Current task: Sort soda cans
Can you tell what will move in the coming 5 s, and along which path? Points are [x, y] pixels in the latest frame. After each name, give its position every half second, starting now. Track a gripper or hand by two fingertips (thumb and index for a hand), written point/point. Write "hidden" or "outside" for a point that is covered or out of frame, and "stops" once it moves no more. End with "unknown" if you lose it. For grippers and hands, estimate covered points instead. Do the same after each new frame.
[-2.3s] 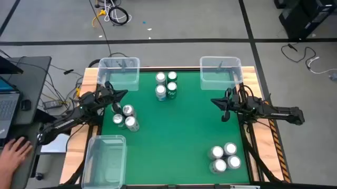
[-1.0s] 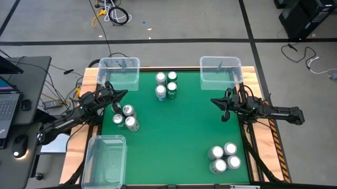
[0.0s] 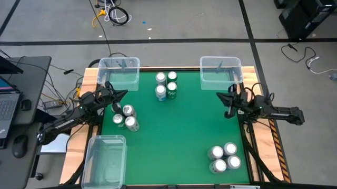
green soda can: [172, 90] [172, 90] [172, 90] [172, 90] [172, 90] [172, 90] [172, 90] [172, 90] [178, 85] [200, 77] [225, 67]
robot's right gripper: [217, 93]/[217, 93] [212, 88]/[212, 88] [192, 88]/[192, 86] [182, 89]/[184, 85] [174, 92]/[178, 86] [171, 91]/[178, 83] [168, 91]/[175, 83] [168, 91]/[173, 85] [173, 87]/[178, 81] [203, 68]/[212, 63] [224, 63]/[234, 63]

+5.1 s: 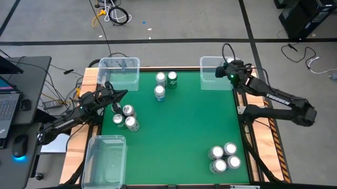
green soda can: [230, 66] [229, 67] [223, 68] [212, 74] [214, 71] [215, 68] [219, 70] [217, 75] [213, 83] stops
clear plastic bin: [221, 73] [221, 73] [221, 73] [220, 77] [215, 77] [209, 78] stops
robot's right gripper: [225, 64]/[235, 64] [225, 64]/[235, 65] [219, 66]/[228, 67] [205, 71]/[213, 71] [197, 66]/[206, 64] [209, 66]/[218, 65] [212, 68]/[221, 67] [211, 68]/[222, 68] [212, 69]/[217, 68] [206, 73]/[210, 72] [210, 80]/[211, 78]

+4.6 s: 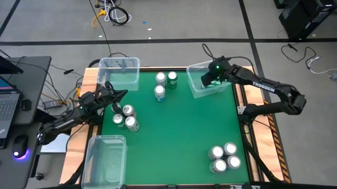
robot's right gripper: [206, 74]/[209, 73] [211, 81]/[212, 79] [208, 89]/[208, 89] [210, 83]/[210, 83] [214, 86]/[215, 84] [210, 84]/[210, 84] [210, 77]/[210, 77] [214, 82]/[214, 82] [213, 84]/[214, 84] [206, 84]/[207, 84] [204, 80]/[204, 78]

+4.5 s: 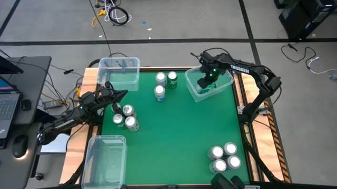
green soda can: [207, 88] [207, 88] [207, 88] [206, 88] [206, 88] [206, 89] [205, 87] [203, 84] [202, 88] [206, 98] [208, 101]
clear plastic bin: [209, 82] [209, 82] [209, 82] [209, 82] [209, 82] [209, 82] [209, 82] [208, 81] [209, 86] [210, 92] [210, 94]
robot's right gripper: [206, 84]/[207, 84] [204, 80]/[204, 78] [206, 88]/[207, 84] [206, 90]/[206, 90] [203, 84]/[204, 83] [208, 88]/[208, 81] [206, 84]/[208, 77] [205, 82]/[207, 80] [206, 96]/[206, 96] [209, 105]/[209, 105] [207, 89]/[207, 89]

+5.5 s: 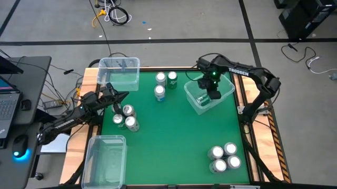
hand on the right: outside outside [290, 115]/[292, 120] [279, 98]/[281, 103] [279, 74]/[282, 78] [309, 53]/[316, 57] [304, 84]/[313, 93] [299, 115]/[309, 128] [288, 110]/[296, 121] [276, 87]/[281, 92] [278, 89]/[284, 94]
robot's right gripper: [208, 96]/[208, 95] [208, 97]/[208, 93] [209, 89]/[210, 88] [213, 89]/[213, 89] [216, 92]/[216, 92] [213, 96]/[213, 96] [206, 93]/[206, 93] [211, 92]/[211, 92] [212, 92]/[212, 92] [207, 92]/[207, 92] [208, 95]/[208, 95]

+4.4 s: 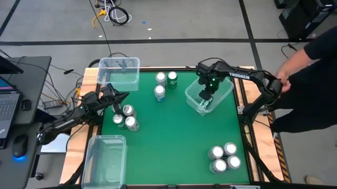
green soda can: [206, 101] [205, 101] [204, 101] [203, 101] [203, 101] [202, 101] [199, 101] [197, 100] [193, 99] stops
clear plastic bin: [209, 94] [209, 94] [209, 94] [209, 94] [209, 94] [208, 94] [206, 94] [205, 93] [202, 93] [198, 92] [199, 92]
hand on the right: [275, 86]/[280, 92] [277, 88]/[283, 94] [280, 91]/[286, 95] [282, 93]/[289, 97] outside outside outside outside [318, 90]/[324, 102] [286, 57]/[284, 64] outside
robot's right gripper: [209, 94]/[209, 94] [208, 95]/[208, 95] [209, 94]/[209, 94] [215, 95]/[215, 95] [213, 100]/[213, 100] [214, 101]/[214, 101] [208, 99]/[208, 99] [210, 99]/[210, 99] [203, 101]/[203, 101] [197, 97]/[197, 97] [201, 96]/[201, 96]

